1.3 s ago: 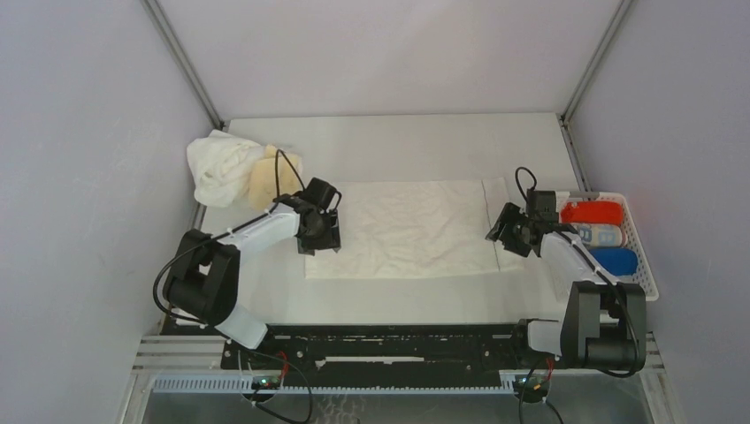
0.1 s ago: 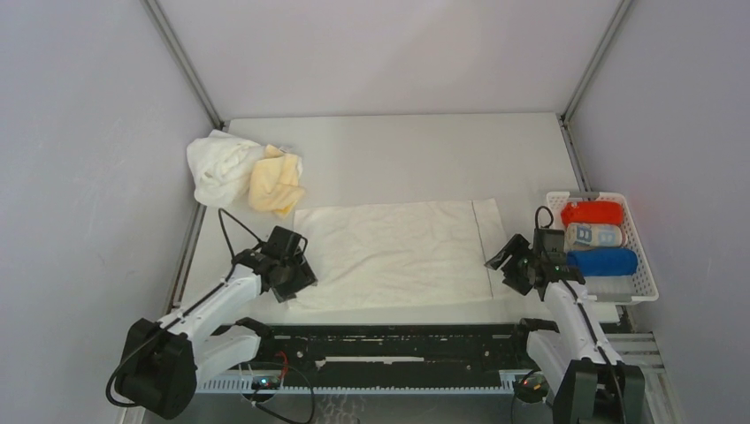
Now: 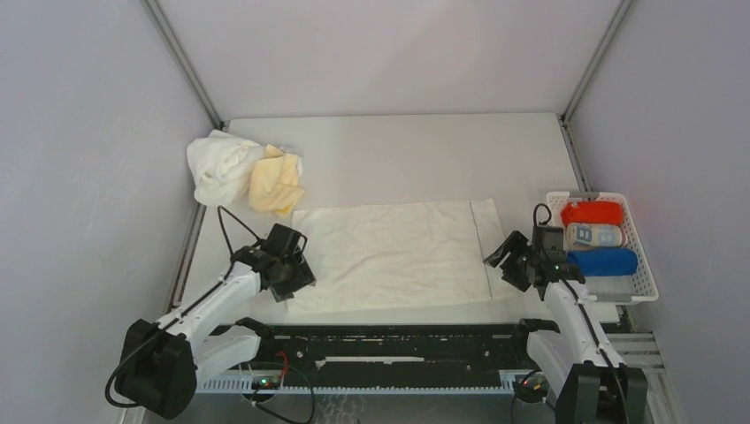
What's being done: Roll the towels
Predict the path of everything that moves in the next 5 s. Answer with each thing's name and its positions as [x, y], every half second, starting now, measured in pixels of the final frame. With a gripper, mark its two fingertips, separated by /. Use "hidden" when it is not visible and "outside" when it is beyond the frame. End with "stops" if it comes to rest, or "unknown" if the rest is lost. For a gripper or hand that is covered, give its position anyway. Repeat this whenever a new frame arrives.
robot's left gripper: [293, 293]/[312, 283] [306, 267]/[323, 257] [288, 227]/[301, 219] [288, 218]/[297, 214] [290, 216]/[300, 212] [291, 217]/[300, 213] [294, 217]/[304, 213] [290, 213]/[301, 208] [289, 213]/[300, 208] [289, 213]/[301, 208] [295, 211]/[307, 205]
robot's right gripper: [485, 262]/[502, 276] [482, 254]/[499, 268] [487, 219]/[506, 228] [486, 208]/[502, 215] [485, 208]/[501, 215] [484, 208]/[500, 214] [477, 208]/[493, 214] [489, 192]/[502, 195] [485, 200]/[497, 201] [487, 201]/[493, 201] [507, 201]/[508, 201]

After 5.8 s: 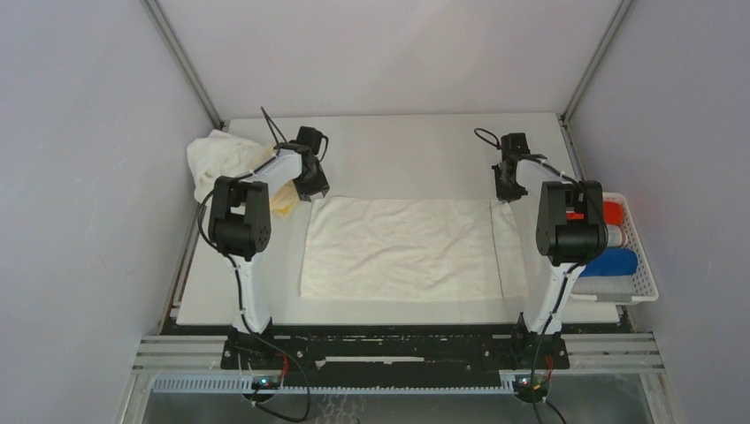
white towel with thin dark stripe: [411, 248] [411, 248] [410, 245] [409, 218] [408, 229] [408, 237] [409, 242] stops
robot's left gripper: [311, 199]/[322, 195] [315, 201]/[319, 199] [308, 195]/[308, 195] [305, 170]/[305, 170] [296, 197]/[296, 197] [295, 223]/[295, 223] [297, 231]/[297, 231] [296, 228]/[296, 228] [299, 246]/[299, 246] [300, 244]/[300, 244] [296, 239]/[296, 239]
robot's right gripper: [507, 201]/[509, 200] [508, 201]/[509, 200] [504, 196]/[506, 196] [506, 170]/[507, 170] [512, 187]/[514, 187] [518, 221]/[520, 222] [518, 230]/[519, 231] [522, 225]/[523, 226] [519, 249]/[520, 250] [520, 244]/[521, 245] [524, 241]/[525, 241]

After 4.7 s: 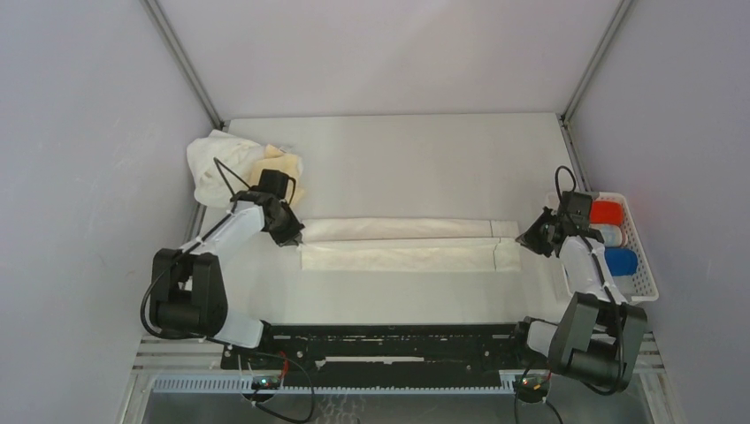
white towel with thin dark stripe: [410, 245] [410, 249] [408, 250] [406, 251] [404, 251] [401, 250] [397, 245] [395, 241] stops
robot's left gripper: [297, 241]/[297, 241] [297, 239]/[297, 239] [300, 254]/[300, 254] [280, 264]/[295, 254] [293, 244]/[311, 235] [303, 242]/[318, 234] [294, 234]/[310, 224] [302, 237]/[316, 228] [302, 235]/[317, 225] [309, 250]/[325, 241] [305, 264]/[320, 254]
robot's right gripper: [521, 240]/[522, 241] [524, 243]/[525, 244] [521, 261]/[522, 262] [532, 240]/[543, 251] [482, 235]/[497, 240] [469, 224]/[484, 229] [467, 204]/[482, 209] [484, 207]/[495, 215] [484, 197]/[496, 205] [437, 225]/[448, 230] [454, 242]/[465, 250]

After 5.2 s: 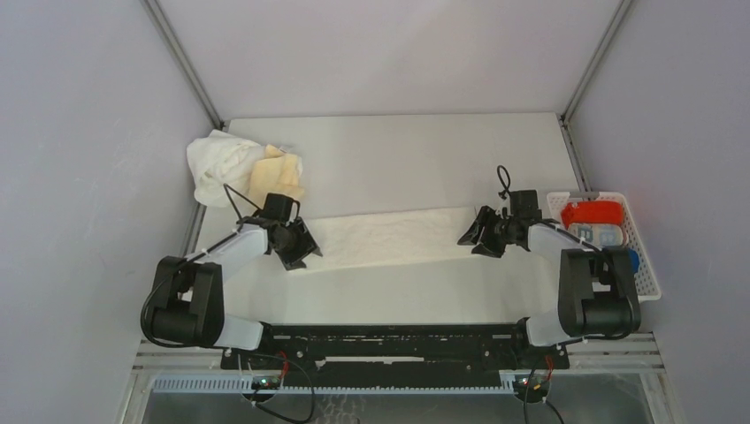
robot's left gripper: [304, 264]/[319, 254] [298, 258]/[315, 247] [296, 264]/[312, 253] [285, 259]/[305, 246] [265, 253]/[288, 241] [265, 253]/[287, 241] [269, 252]/[292, 240] [303, 243]/[318, 233] [326, 242]/[329, 239] stops
robot's right gripper: [459, 242]/[472, 249] [472, 235]/[486, 241] [486, 236]/[500, 243] [495, 220]/[511, 226] [492, 226]/[506, 229] [494, 228]/[503, 229] [511, 220]/[512, 220] [513, 196]/[513, 196] [482, 196]/[483, 196] [441, 201]/[442, 201] [395, 213]/[396, 213]

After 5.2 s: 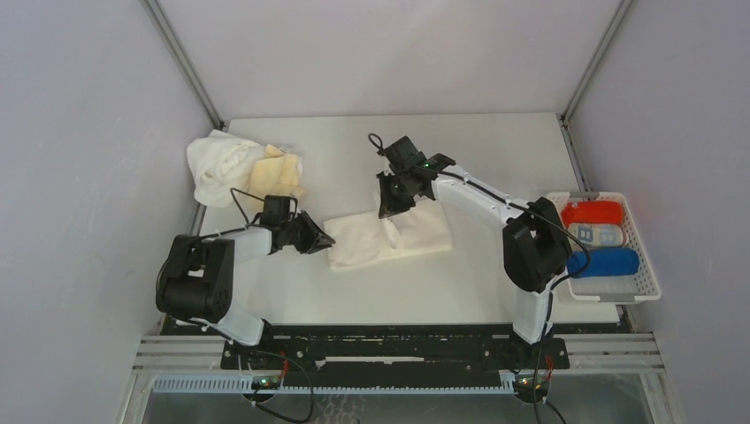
white towel with thin dark stripe: [390, 235] [386, 238] [382, 237] [383, 239] [383, 240] [383, 240] [382, 241] [380, 242] [380, 243] stops
robot's right gripper: [382, 216]/[382, 216] [365, 222]/[366, 222] [357, 216]/[357, 216] [354, 232]/[355, 232] [350, 233]/[352, 233] [349, 231]/[350, 231] [344, 232]/[345, 232] [342, 232]/[344, 232] [340, 243]/[342, 243] [335, 241]/[337, 241] [330, 240]/[334, 240]

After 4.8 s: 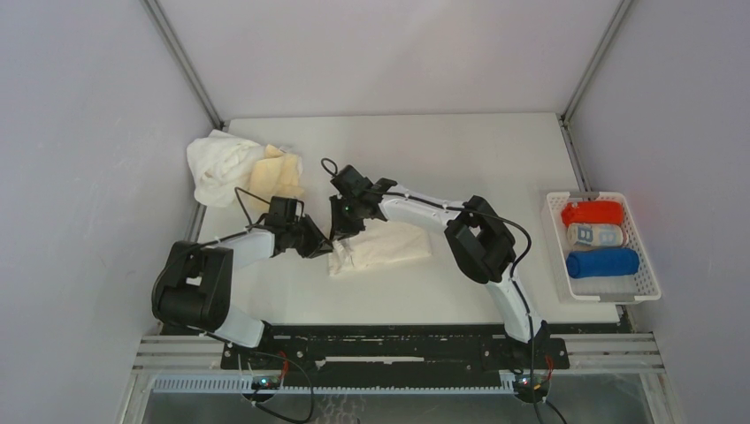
robot's left gripper: [332, 249]/[334, 247] [316, 256]/[322, 251] [305, 245]/[315, 238] [341, 243]/[346, 240] [330, 258]/[333, 256] [330, 258]/[332, 255] [329, 259]/[331, 257] [319, 255]/[327, 248] [318, 248]/[321, 244] [337, 221]/[345, 217] [325, 214]/[335, 209]
robot's right gripper: [332, 239]/[335, 239] [323, 240]/[339, 240] [355, 222]/[381, 219] [386, 227]/[405, 230] [397, 233]/[408, 241] [385, 201]/[394, 207] [393, 194]/[402, 205] [393, 203]/[400, 211] [389, 237]/[396, 246] [385, 258]/[397, 264] [391, 228]/[413, 223]

